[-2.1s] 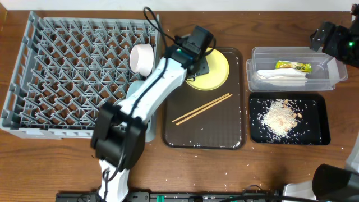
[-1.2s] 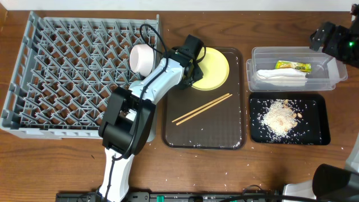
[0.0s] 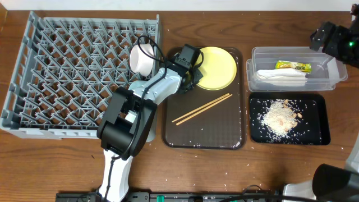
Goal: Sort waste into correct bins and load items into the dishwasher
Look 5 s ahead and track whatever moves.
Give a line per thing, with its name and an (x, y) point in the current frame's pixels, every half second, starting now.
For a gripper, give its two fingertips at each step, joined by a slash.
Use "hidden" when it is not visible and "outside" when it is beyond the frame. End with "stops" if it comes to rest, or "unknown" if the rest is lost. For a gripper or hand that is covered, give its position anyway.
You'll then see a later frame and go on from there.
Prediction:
yellow plate: (214, 68) (216, 69) (216, 69) (217, 69) (219, 69) (219, 65) (210, 47) (178, 26) (132, 24) (112, 34) (102, 42)
robot's left gripper: (193, 80)/(194, 79) (195, 68)/(195, 67) (189, 67)/(199, 61) (193, 77)/(201, 72) (195, 78)/(199, 75) (197, 73)/(197, 73) (193, 51)/(194, 51) (149, 26)/(150, 26) (96, 39)/(97, 39) (79, 43)/(80, 43) (76, 49)/(77, 48)

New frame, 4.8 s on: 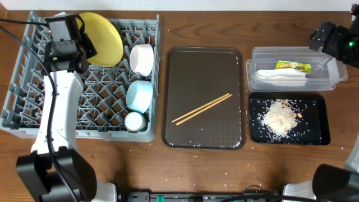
yellow plate: (100, 40) (105, 44) (110, 48) stops
robot's left gripper: (75, 46)/(76, 45) (73, 44)/(74, 44) (87, 41)/(97, 38) (105, 36)/(120, 35) (147, 41)/(163, 44) (168, 58)/(183, 63) (192, 90)/(202, 100) (192, 96)/(201, 105) (193, 96)/(202, 105) (193, 97)/(202, 107) (191, 101)/(199, 110)

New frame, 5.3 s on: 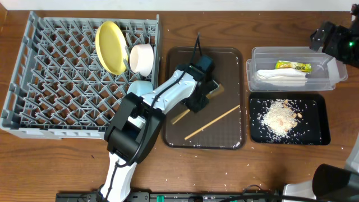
wooden chopstick: (197, 105) (172, 100) (147, 95) (121, 90) (121, 96) stops
robot's left gripper: (195, 105)/(196, 106) (198, 96)/(198, 96) (161, 83)/(162, 83) (121, 87)/(122, 87) (112, 91)/(121, 93) (113, 88)/(123, 90) (169, 90)/(179, 96) (210, 112)/(219, 122) (206, 116)/(216, 123) (210, 119)/(219, 127) (212, 119)/(220, 127)

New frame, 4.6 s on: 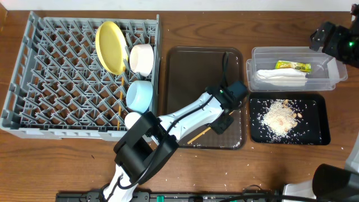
wooden chopstick: (214, 125) (214, 125) (214, 125) (214, 125) (214, 125) (214, 125) (214, 125) (212, 123) (211, 118) (182, 65) (117, 76)
robot's left gripper: (211, 119)/(220, 128) (212, 119)/(220, 127) (211, 119)/(218, 125) (212, 122)/(214, 124) (206, 122)/(216, 130) (202, 122)/(211, 132) (198, 122)/(209, 134) (196, 123)/(206, 134) (201, 127)/(201, 127) (168, 79)/(169, 79) (114, 87)/(115, 88)

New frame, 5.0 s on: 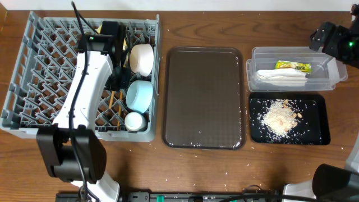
wooden chopstick: (117, 76) (120, 98) (120, 98) hidden (120, 98) stops
robot's left gripper: (114, 87)/(115, 88) (104, 93)/(121, 95) (110, 84)/(135, 85) (118, 104)/(148, 108) (116, 97)/(147, 100) (90, 98)/(119, 95) (89, 114)/(116, 113) (93, 116)/(119, 115) stops

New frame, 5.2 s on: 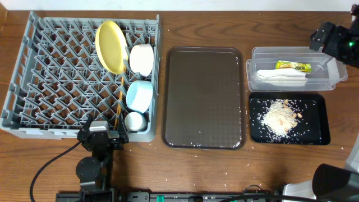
robot's right gripper: (310, 37)/(340, 49) (289, 31)/(325, 31) (265, 71)/(300, 65) (258, 105)/(290, 99) (254, 114)/(285, 108) (253, 118)/(283, 112) stops

